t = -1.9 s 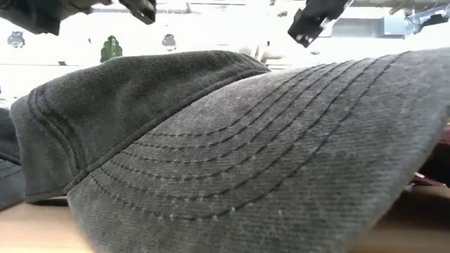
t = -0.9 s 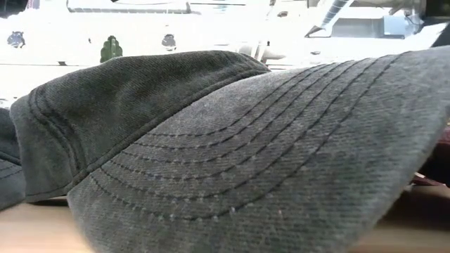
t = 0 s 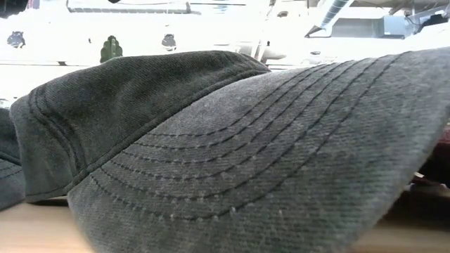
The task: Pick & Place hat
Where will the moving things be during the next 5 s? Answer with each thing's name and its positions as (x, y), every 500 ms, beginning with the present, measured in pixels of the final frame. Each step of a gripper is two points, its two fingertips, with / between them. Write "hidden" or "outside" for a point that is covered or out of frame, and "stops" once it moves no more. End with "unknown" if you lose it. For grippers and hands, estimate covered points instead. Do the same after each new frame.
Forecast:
maroon baseball cap: (430, 155) (432, 155) (419, 136) (327, 39) (296, 4) hidden hidden hidden hidden hidden hidden
dark gray baseball cap: (226, 151) (225, 153) (208, 145) (229, 166) stops
robot's right gripper: outside (407, 158)/(414, 169) (352, 98)/(353, 98) outside outside outside outside outside outside outside outside

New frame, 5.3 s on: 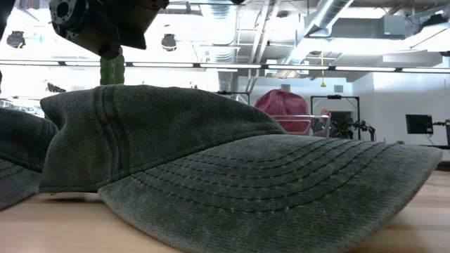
robot's left gripper: outside outside outside outside outside outside outside outside outside outside (270, 6)/(270, 5)

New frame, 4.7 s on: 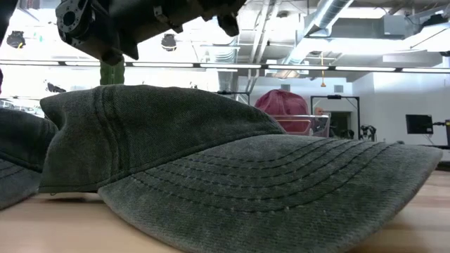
maroon baseball cap: hidden (299, 3) (280, 12) (262, 22) (266, 15) (275, 13) (271, 27) (274, 22) (278, 27) (278, 32) (278, 36)
robot's left gripper: outside (265, 17)/(264, 16) (235, 58)/(234, 58) (221, 85)/(220, 85) (221, 4)/(220, 3) (236, 49)/(235, 49) (237, 66)/(237, 66) (234, 58)/(234, 57) (233, 64)/(233, 64) (236, 71)/(235, 71) (236, 75)/(235, 74)
robot's right gripper: outside outside outside outside (268, 12)/(268, 12) outside outside (247, 12)/(247, 12) (243, 48)/(243, 48) outside (252, 4)/(252, 4)

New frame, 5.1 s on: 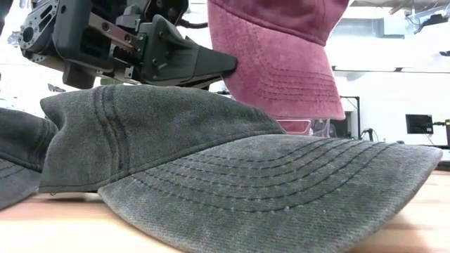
maroon baseball cap: (278, 37) (278, 37) (278, 36) (278, 37) (277, 39) (269, 33) (257, 23) (244, 13) (242, 8) (247, 7) (261, 17)
robot's left gripper: (235, 77)/(234, 76) (233, 81)/(233, 80) (230, 78)/(229, 78) (231, 79)/(230, 79) (230, 81)/(229, 80) (191, 44)/(188, 43) (91, 4)/(86, 3) (113, 16)/(109, 14) (129, 23)/(125, 21) (136, 24)/(132, 22) (208, 39)/(194, 25)
robot's right gripper: (252, 7)/(252, 7) (261, 29)/(261, 29) (271, 21)/(271, 21) outside (246, 32)/(246, 32) outside outside outside outside outside outside

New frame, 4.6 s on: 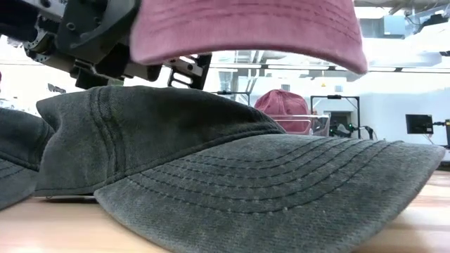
maroon baseball cap: (248, 7) (264, 19) (280, 31) (283, 62) (283, 98) (283, 108) (284, 111) (284, 113) stops
robot's left gripper: (149, 26)/(142, 22) (200, 35)/(191, 22) (148, 25)/(142, 17) (145, 38)/(139, 31) (148, 42)/(144, 36) (155, 29)/(153, 25) (156, 30)/(156, 27) (156, 30)/(156, 27) (156, 28)/(155, 24) (162, 54)/(160, 51) (157, 56)/(151, 47)
robot's right gripper: outside outside outside (266, 57)/(266, 57) (270, 86)/(270, 86) (270, 87)/(271, 87) (276, 90)/(276, 91) (287, 71)/(287, 74) (288, 39)/(284, 49) (308, 40)/(295, 54) (370, 77)/(347, 83)

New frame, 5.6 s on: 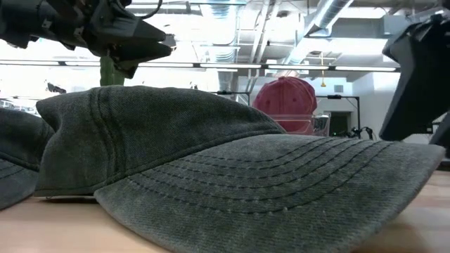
dark gray baseball cap: (228, 167) (229, 167) (177, 153) (240, 79) (239, 65) (269, 58) (269, 76) (273, 88) (274, 87) (271, 87) (266, 88)
robot's left gripper: (172, 56)/(166, 45) (186, 59)/(182, 47) (186, 59)/(181, 46) (186, 59)/(181, 46) (186, 59)/(181, 46) (186, 58)/(182, 46) (188, 51)/(185, 35) (188, 70)/(187, 57) (192, 66)/(191, 51) (195, 64)/(195, 50) (196, 62)/(195, 47)
robot's right gripper: (432, 156)/(384, 143) (444, 205)/(382, 173) (348, 163)/(332, 143) (322, 158)/(322, 157) (321, 129)/(322, 129) (339, 108)/(339, 108) (336, 119)/(336, 119) (343, 122)/(343, 122) (342, 122)/(342, 122) (340, 123)/(340, 123) (325, 124)/(325, 124)

